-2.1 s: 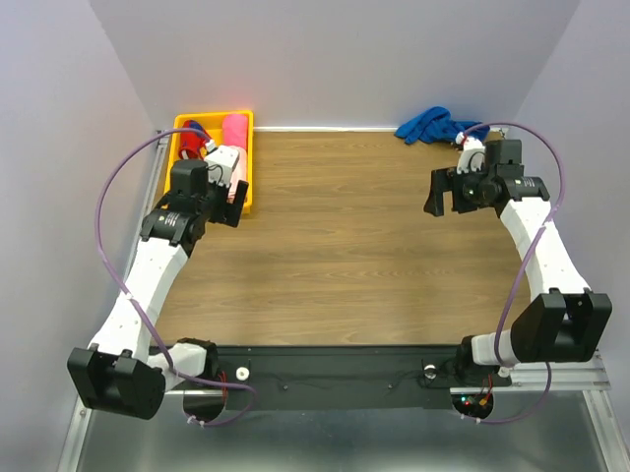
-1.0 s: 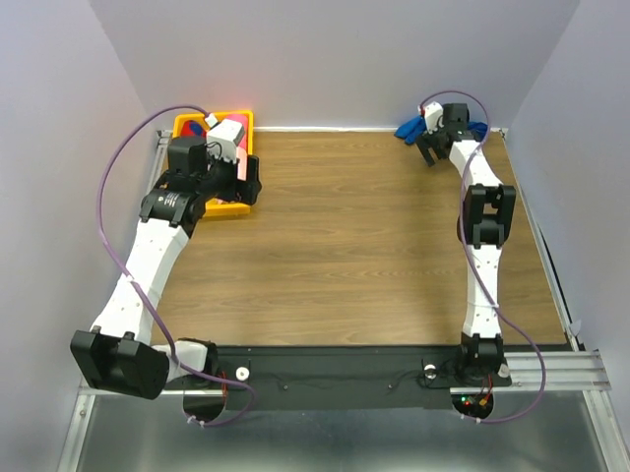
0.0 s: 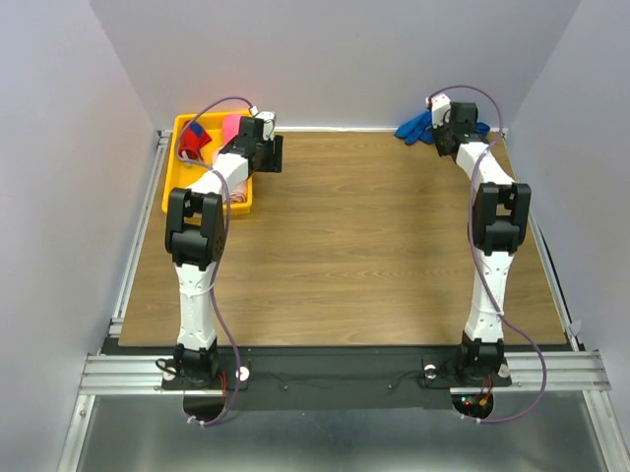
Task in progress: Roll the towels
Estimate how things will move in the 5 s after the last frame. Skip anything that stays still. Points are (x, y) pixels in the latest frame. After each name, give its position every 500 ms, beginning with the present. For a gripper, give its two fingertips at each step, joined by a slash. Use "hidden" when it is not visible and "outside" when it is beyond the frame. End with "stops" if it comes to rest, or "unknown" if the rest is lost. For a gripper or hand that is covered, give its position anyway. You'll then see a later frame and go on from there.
blue towel: (439, 127) (439, 127) (439, 129) (440, 135) (420, 171) (396, 215) (390, 224) (380, 239) stops
yellow bin: (210, 162) (199, 163) (190, 163) (178, 164) stops
red and blue cloth: (194, 141) (189, 139) (181, 138) (167, 139) stops
bright pink rolled towel: (234, 133) (230, 133) (227, 133) hidden hidden (206, 134) stops
pale pink rolled towel: (230, 174) (220, 175) (210, 175) (196, 176) stops
robot's left gripper: (260, 164)/(279, 166) (247, 164)/(266, 164) (236, 157)/(255, 156) (231, 157)/(255, 156) (238, 121)/(265, 128) (265, 210)/(277, 217) (287, 203)/(302, 212) (290, 215)/(301, 226) (328, 248)/(332, 264) (333, 249)/(337, 264) (336, 253)/(336, 253)
robot's right gripper: (444, 144)/(444, 144) (439, 131)/(466, 118) (439, 140)/(463, 128) (446, 152)/(446, 152) (417, 149)/(417, 149) (387, 245)/(387, 245) (373, 205)/(373, 205) (380, 240)/(380, 240) (383, 245)/(383, 245) stops

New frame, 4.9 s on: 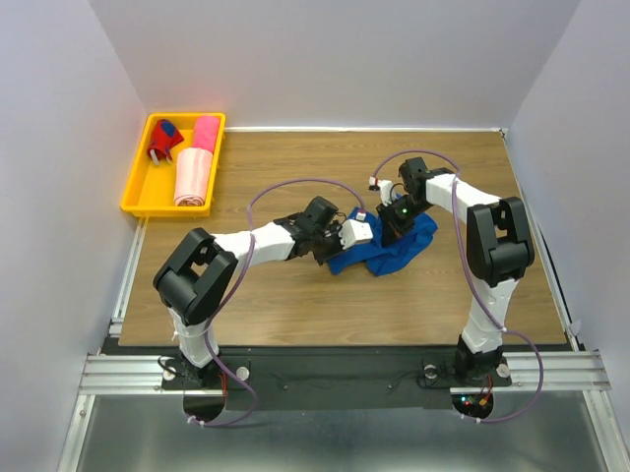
blue towel: (381, 241) (377, 237) (376, 236) (376, 236) (372, 229) (372, 220) (365, 212) (367, 205) (371, 209) (370, 224) (369, 222)
robot's left gripper: (337, 253)/(337, 253) (314, 232)/(314, 232) (311, 235)/(311, 235) (311, 235)/(311, 235) (292, 208)/(292, 208) (270, 195)/(270, 195) (258, 181)/(258, 181) (250, 170)/(250, 170) (234, 189)/(234, 189) (251, 193)/(251, 193) (257, 176)/(257, 176)
robot's right gripper: (384, 245)/(384, 245) (401, 231)/(409, 227) (431, 232)/(438, 229) (425, 242)/(428, 242) (454, 224)/(454, 224) (488, 200)/(488, 200) (500, 200)/(500, 200) (515, 179)/(515, 179) (537, 191)/(537, 191) (491, 189)/(491, 189) (484, 179)/(484, 179)

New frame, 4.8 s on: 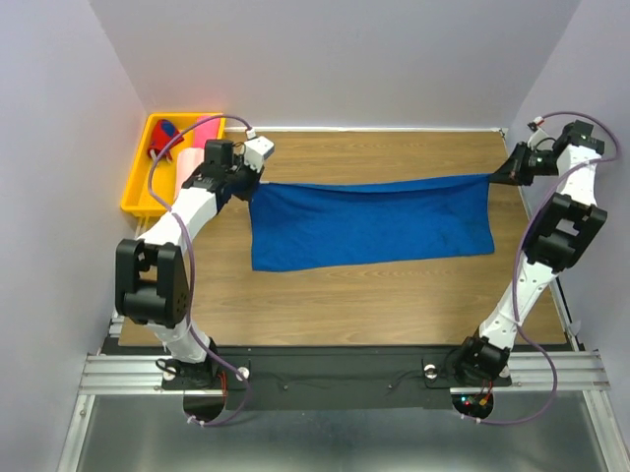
blue towel: (370, 222) (366, 221) (353, 226) (356, 232) (358, 238) stops
robot's left gripper: (257, 186)/(257, 186) (256, 180)/(256, 180) (246, 194)/(246, 194) (243, 230)/(243, 230) (242, 232)/(242, 232) (242, 246)/(242, 246) (242, 248)/(243, 250) (241, 246)/(244, 254) (249, 252)/(251, 259) (253, 258)/(254, 264) (307, 232)/(308, 239)
robot's right gripper: (488, 180)/(488, 180) (471, 180)/(471, 180) (486, 203)/(486, 203) (477, 235)/(477, 235) (478, 238)/(478, 238) (478, 243)/(478, 243) (476, 243)/(480, 245) (475, 214)/(484, 216) (445, 216)/(449, 216) (442, 232)/(445, 232) (443, 231)/(446, 232)

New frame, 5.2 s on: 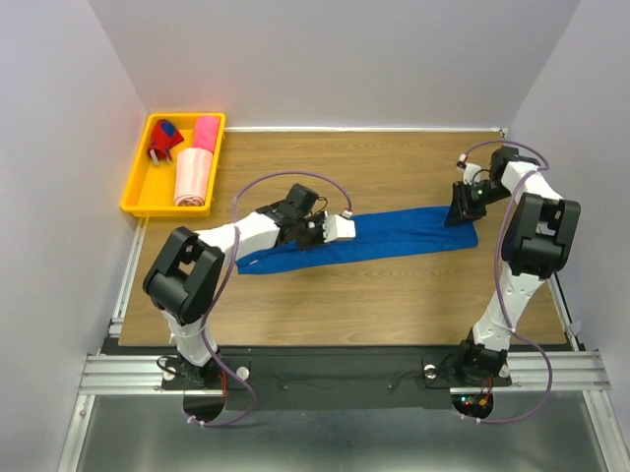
robot's left gripper: (321, 238)/(321, 243) (321, 245)/(321, 248) (321, 246)/(321, 246) (322, 244)/(322, 244) (318, 246)/(318, 246) (319, 248)/(319, 251) (316, 246)/(316, 246) (317, 246)/(317, 246) (317, 242)/(317, 242) (305, 238)/(306, 244) (260, 249)/(263, 255)
robot's right gripper: (445, 225)/(449, 225) (433, 228)/(437, 228) (431, 240)/(435, 240) (431, 240)/(435, 240) (437, 235)/(444, 234) (436, 237)/(444, 235) stops

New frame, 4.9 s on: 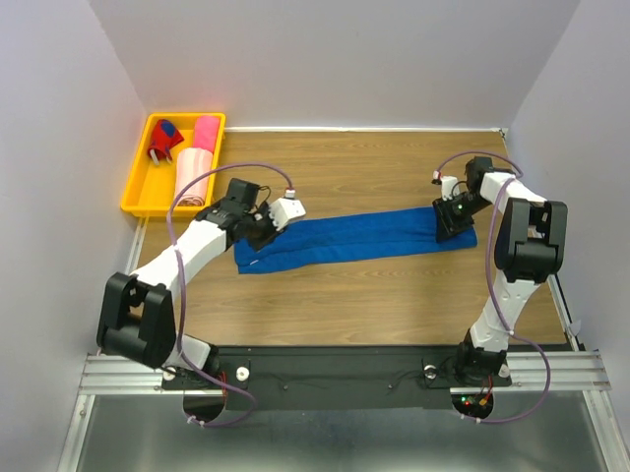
robot's left gripper: (271, 236)/(274, 241) (250, 261)/(253, 266) (249, 255)/(252, 260) (249, 248)/(253, 256) (251, 254)/(253, 258) (251, 253)/(252, 255) (253, 255)/(253, 255) (253, 254)/(253, 254) (250, 261)/(253, 267) (245, 254)/(249, 268) (243, 261)/(246, 275)
robot's right gripper: (437, 241)/(443, 239) (438, 241)/(443, 239) (438, 240)/(443, 239) (438, 240)/(443, 239) (438, 240)/(443, 239) (438, 240)/(443, 239) (438, 240)/(443, 239) (438, 240)/(443, 239) (438, 241)/(444, 239) (442, 237)/(450, 232) (458, 247)/(470, 237)

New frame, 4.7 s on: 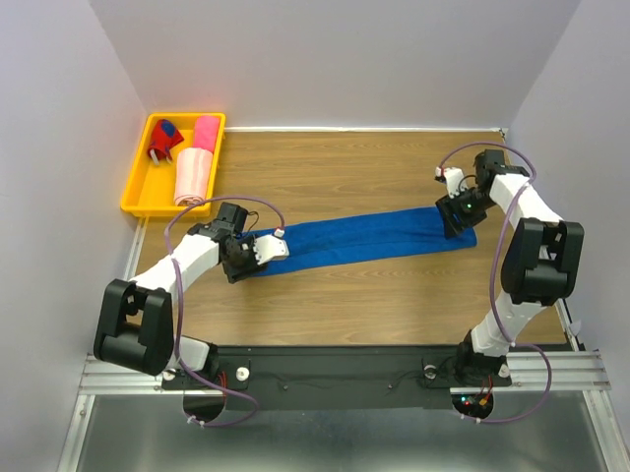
blue towel: (355, 240) (355, 240) (355, 240) (355, 240) (355, 240) (355, 239) (360, 216) (358, 192) (357, 200) (356, 220) (355, 238)
robot's left gripper: (242, 263)/(245, 277) (243, 267)/(245, 276) (244, 268)/(246, 276) (244, 267)/(246, 276) (245, 268)/(246, 275) (246, 270)/(246, 270) (236, 233)/(236, 233) (232, 177)/(232, 177) (239, 175)/(239, 175) (233, 228)/(233, 228) (231, 251)/(231, 251)
robot's right gripper: (447, 237)/(460, 229) (463, 249)/(474, 239) (466, 256)/(475, 244) (469, 248)/(477, 233) (471, 244)/(475, 235) (474, 239)/(474, 239) (489, 214)/(489, 214) (499, 160)/(499, 160) (484, 167)/(484, 167) (475, 226)/(475, 226) (477, 252)/(478, 251)

